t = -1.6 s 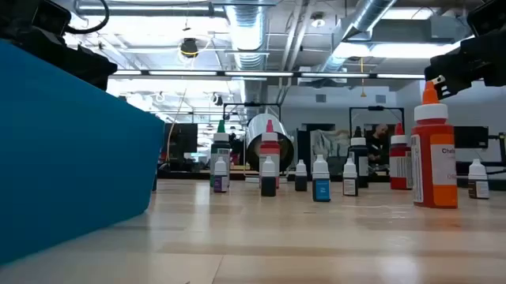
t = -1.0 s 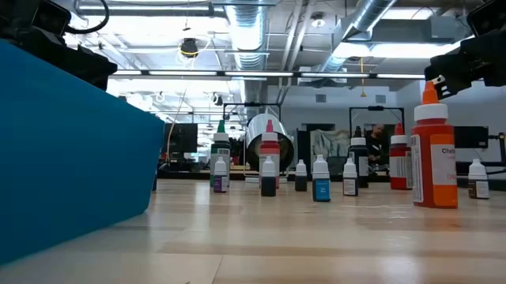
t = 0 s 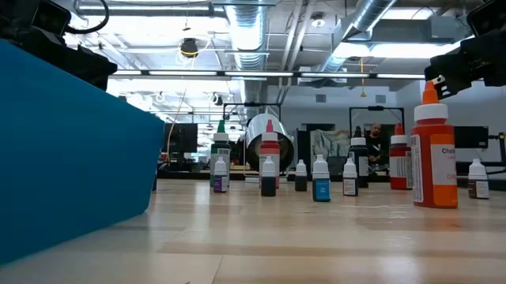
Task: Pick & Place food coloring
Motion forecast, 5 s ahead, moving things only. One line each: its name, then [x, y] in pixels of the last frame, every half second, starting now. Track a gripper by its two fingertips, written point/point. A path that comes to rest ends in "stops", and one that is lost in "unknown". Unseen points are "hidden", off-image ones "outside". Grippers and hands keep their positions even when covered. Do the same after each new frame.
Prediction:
robot's left gripper: [115, 70]/[103, 65] [115, 70]/[103, 65] [118, 66]/[106, 61] [124, 65]/[115, 62] [145, 83]/[140, 85] [153, 113]/[149, 118] [145, 144]/[140, 148] [148, 158]/[138, 165] [149, 169]/[138, 177] [146, 172]/[141, 175] [147, 161]/[143, 164]

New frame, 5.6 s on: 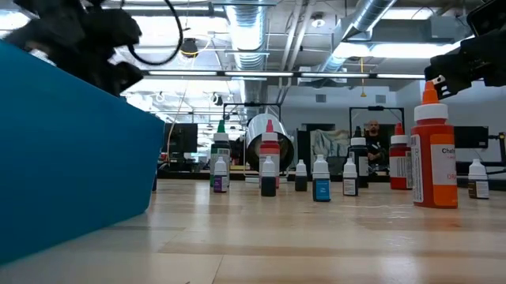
small orange-label dropper bottle: hidden [100, 77] [93, 65] [81, 93] [83, 101] hidden hidden hidden hidden hidden hidden
robot's left gripper: [116, 117]/[109, 116] [111, 78]/[98, 74] [109, 69]/[90, 65] [99, 99]/[78, 97] [101, 101]/[80, 99] [97, 111]/[75, 109] [93, 125]/[71, 124] [107, 133]/[86, 134] [110, 140]/[89, 140] [106, 146]/[85, 147] [101, 157]/[80, 158]

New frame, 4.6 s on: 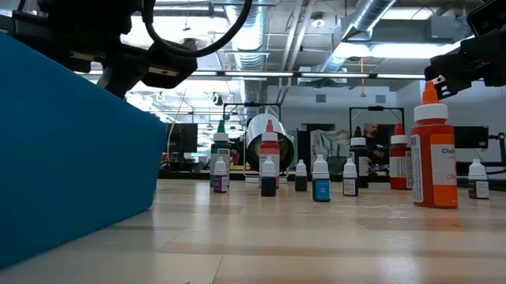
robot's left gripper: [105, 148]/[84, 148] [101, 157]/[80, 158] [106, 156]/[79, 158] [123, 151]/[84, 156] [159, 116]/[125, 124] [162, 86]/[132, 93] [156, 98]/[132, 103] [169, 106]/[152, 111] [199, 98]/[190, 101] [199, 105]/[190, 109] [189, 139]/[181, 143]

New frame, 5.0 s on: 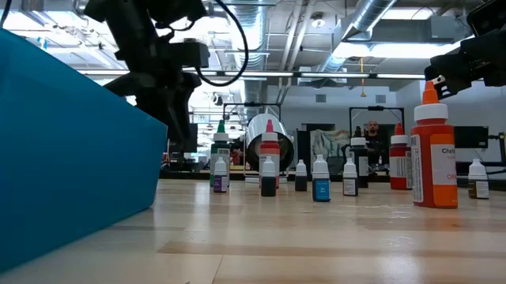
robot's left gripper: [189, 139]/[181, 143] [159, 153]/[149, 155] [159, 165]/[148, 167] [157, 171]/[146, 174] [155, 171]/[149, 173] [160, 164]/[155, 165] [142, 118]/[136, 118] [35, 65]/[15, 61] [38, 116]/[17, 115] [92, 141]/[76, 143] [100, 158]/[84, 160]

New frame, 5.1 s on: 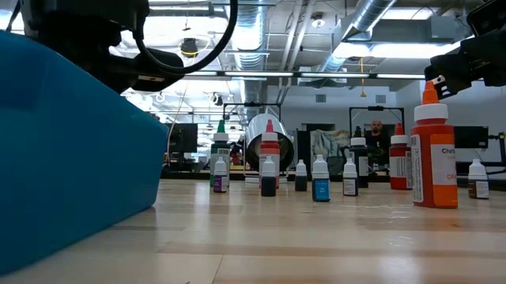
blue plastic bin: [72, 148] [72, 148] [72, 148] [72, 148] [72, 148] [72, 148] [77, 149] [158, 144] [224, 143] [253, 144] [253, 144]
robot's left gripper: [100, 158]/[84, 160] [106, 156]/[73, 161] [98, 111]/[58, 113] outside outside outside outside outside [29, 139]/outside [39, 129]/outside [63, 121]/[33, 121]

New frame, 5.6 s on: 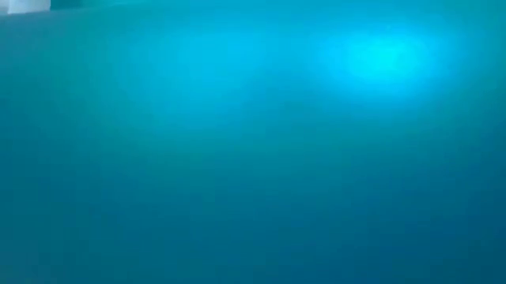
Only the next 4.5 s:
robot's left gripper: [72, 146]/[44, 149] [69, 170]/[39, 175] [69, 170]/[40, 174] [57, 172]/[44, 173] [53, 140]/[38, 140] [77, 65]/[65, 61] [134, 58]/[121, 56] [150, 114]/[136, 116] [158, 153]/[144, 156] [159, 157]/[146, 159]

